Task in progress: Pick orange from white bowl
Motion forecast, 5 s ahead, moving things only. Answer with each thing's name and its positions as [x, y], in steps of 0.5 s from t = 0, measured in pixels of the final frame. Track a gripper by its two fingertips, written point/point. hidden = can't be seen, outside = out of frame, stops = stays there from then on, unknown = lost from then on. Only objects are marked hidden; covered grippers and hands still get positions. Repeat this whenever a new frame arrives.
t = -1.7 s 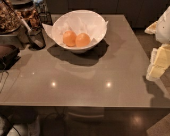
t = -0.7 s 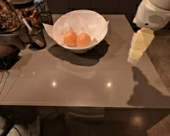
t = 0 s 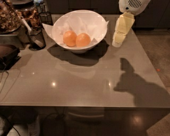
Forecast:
robot gripper: [116, 46]/[121, 10] [105, 42]/[108, 8] [93, 39]/[95, 7] [90, 37]/[92, 7] [87, 36]/[90, 7] [83, 37]/[87, 10] [81, 38]/[85, 13] [80, 39]/[84, 16] [79, 40]/[84, 18] [79, 41]/[84, 18] [83, 43]/[89, 21]

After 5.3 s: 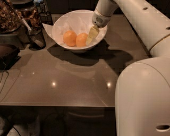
orange: [83, 40] [85, 40] [86, 39] [87, 38] stops
orange: [70, 39] [71, 39] [72, 39] stops
robot gripper: [88, 45]/[94, 23] [88, 45]/[94, 26] [89, 46]/[95, 27] [90, 45]/[95, 28] [90, 45]/[95, 28] [88, 40]/[94, 20] [87, 38]/[93, 18] [86, 39]/[92, 19] [85, 41]/[91, 21] [84, 41]/[90, 22] [83, 44]/[88, 24]

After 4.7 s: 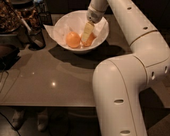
orange: [88, 39] [88, 39] [88, 39] [88, 39] [88, 39] [88, 39] [89, 36] [89, 33] [85, 31] [82, 29] [79, 30]
robot gripper: [83, 41]/[89, 22] [82, 45]/[88, 25] [82, 47]/[87, 27] [83, 48]/[88, 29] [84, 48]/[88, 32] [85, 47]/[88, 33] [85, 43]/[89, 30] [85, 40]/[88, 27] [81, 39]/[84, 25] [78, 38]/[81, 23] [76, 39]/[79, 23]

